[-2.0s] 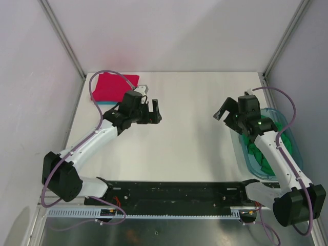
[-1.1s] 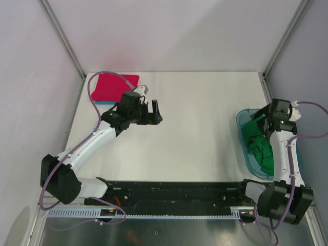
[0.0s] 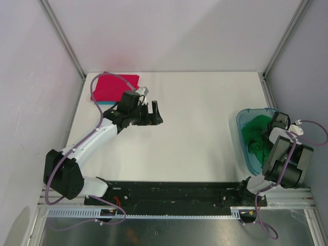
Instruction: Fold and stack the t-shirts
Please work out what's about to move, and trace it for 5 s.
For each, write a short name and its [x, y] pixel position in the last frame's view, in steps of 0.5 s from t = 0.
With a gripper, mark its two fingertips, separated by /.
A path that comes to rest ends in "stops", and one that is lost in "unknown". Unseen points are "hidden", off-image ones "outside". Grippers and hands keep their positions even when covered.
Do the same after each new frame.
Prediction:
green t-shirt: [265, 141] [264, 140] [261, 105] [215, 94] [179, 121] [178, 122] [177, 122] [177, 122] [177, 123] [178, 123] [190, 114]
robot's left gripper: [147, 121]/[162, 121] [146, 121]/[161, 121] [143, 120]/[158, 119] [136, 116]/[152, 114] [135, 125]/[151, 123] [138, 132]/[153, 130] [132, 130]/[147, 125] [133, 130]/[147, 125] [132, 132]/[147, 128] [134, 133]/[149, 129] [152, 138]/[164, 137]
robot's right gripper: [268, 138]/[273, 149] [271, 140]/[271, 140] [281, 95]/[281, 95] [211, 83]/[211, 83] [181, 102]/[197, 107] [183, 128]/[195, 130] [167, 142]/[175, 142] [161, 142]/[169, 142] [164, 141]/[165, 141] [167, 109]/[167, 109] [207, 83]/[207, 83]

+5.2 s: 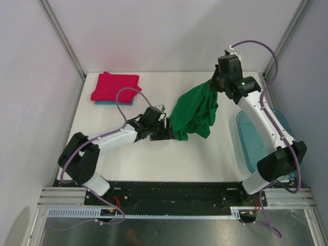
green t-shirt: [196, 111] [197, 110] [198, 110] [199, 110] [200, 108] [186, 101] [171, 96] [167, 74] [166, 71] [167, 107] [165, 111]
robot's left gripper: [163, 138]/[175, 137] [166, 136]/[174, 135] [181, 143]/[189, 138] [182, 142]/[187, 137] [172, 133]/[172, 133] [126, 90]/[126, 90] [96, 88]/[96, 88] [104, 49]/[104, 49] [88, 57]/[88, 57] [107, 136]/[118, 129] [105, 139]/[112, 133]
robot's right gripper: [211, 84]/[211, 84] [215, 82]/[215, 82] [216, 83]/[216, 83] [218, 84]/[218, 84] [223, 82]/[223, 82] [241, 68]/[241, 68] [244, 78]/[244, 78] [230, 48]/[230, 48] [234, 59]/[234, 59] [209, 117]/[221, 122] [200, 151]/[209, 154]

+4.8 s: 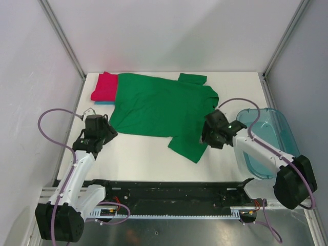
green t-shirt: [165, 111] [165, 111] [165, 111] [168, 113] [171, 116] [171, 116] [171, 116] [171, 116] [170, 122] [169, 130] [167, 132]
robot's left gripper: [106, 137]/[114, 131] [101, 141]/[108, 135] [100, 141]/[105, 136] [106, 144]/[111, 140] [109, 145]/[115, 139] [109, 137]/[114, 133] [108, 139]/[112, 135] [111, 136]/[111, 136] [104, 145]/[104, 145] [102, 158]/[102, 158] [100, 159]/[100, 159]
robot's right gripper: [201, 142]/[211, 146] [196, 156]/[204, 158] [198, 159]/[198, 159] [215, 162]/[215, 162] [217, 166]/[217, 166] [217, 165]/[217, 165] [217, 165]/[217, 165] [217, 165]/[217, 165] [217, 171]/[217, 171] [216, 180]/[216, 180] [214, 176]/[214, 176]

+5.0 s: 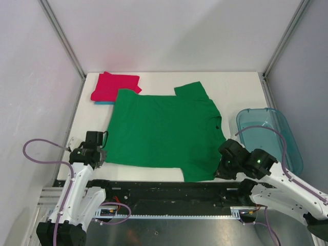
green t-shirt: [167, 132] [166, 132] [166, 129] [166, 125] [166, 123] stops
robot's left gripper: [100, 159]/[100, 159] [102, 162]/[102, 162] [103, 154]/[103, 154] [109, 134]/[109, 134] [106, 134]/[106, 134] [107, 134]/[107, 134] stops
robot's right gripper: [215, 176]/[215, 176] [213, 167]/[213, 167] [218, 152]/[218, 152] [211, 133]/[211, 133] [211, 127]/[211, 127] [214, 124]/[214, 124] [217, 123]/[217, 123] [217, 124]/[217, 124] [211, 122]/[211, 122] [210, 118]/[210, 118] [207, 114]/[207, 114]

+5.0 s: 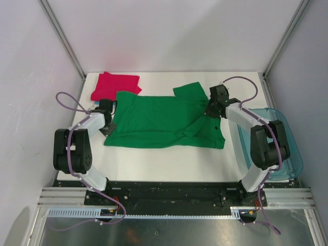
robot's left gripper: [109, 134]/[109, 134] [106, 135]/[109, 132] [102, 132]/[110, 124] [104, 135]/[111, 128] [104, 135]/[111, 129] [104, 135]/[111, 129] [105, 137]/[112, 130] [102, 146]/[106, 141] [104, 149]/[108, 143] [105, 144]/[105, 144] [98, 142]/[98, 142]
robot's right gripper: [207, 114]/[207, 114] [205, 115]/[211, 118] [192, 119]/[200, 120] [188, 134]/[194, 135] [189, 136]/[191, 136] [187, 129]/[187, 129] [181, 121]/[184, 121] [202, 127]/[206, 128] [219, 147]/[222, 148] [222, 151]/[225, 153] [216, 151]/[220, 153]

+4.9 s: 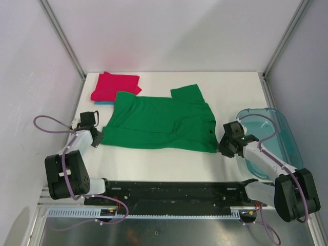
green t-shirt: [162, 122] [162, 122] [163, 123] [164, 130] [166, 138] stops
robot's left gripper: [98, 142]/[98, 142] [98, 142]/[98, 142] [98, 144]/[98, 144] [99, 152]/[99, 152] [100, 162]/[100, 162] [91, 155]/[98, 144] [106, 119]/[111, 116] [112, 110]/[116, 109] [113, 112]/[115, 111] [112, 111]/[116, 109] [114, 109]/[118, 107]
robot's right gripper: [217, 151]/[222, 153] [212, 150]/[216, 152] [218, 149]/[218, 149] [223, 155]/[223, 155] [227, 165]/[227, 165] [222, 155]/[231, 161] [205, 127]/[214, 131] [202, 118]/[209, 121] [200, 118]/[208, 121] [201, 115]/[209, 117] [203, 112]/[210, 115]

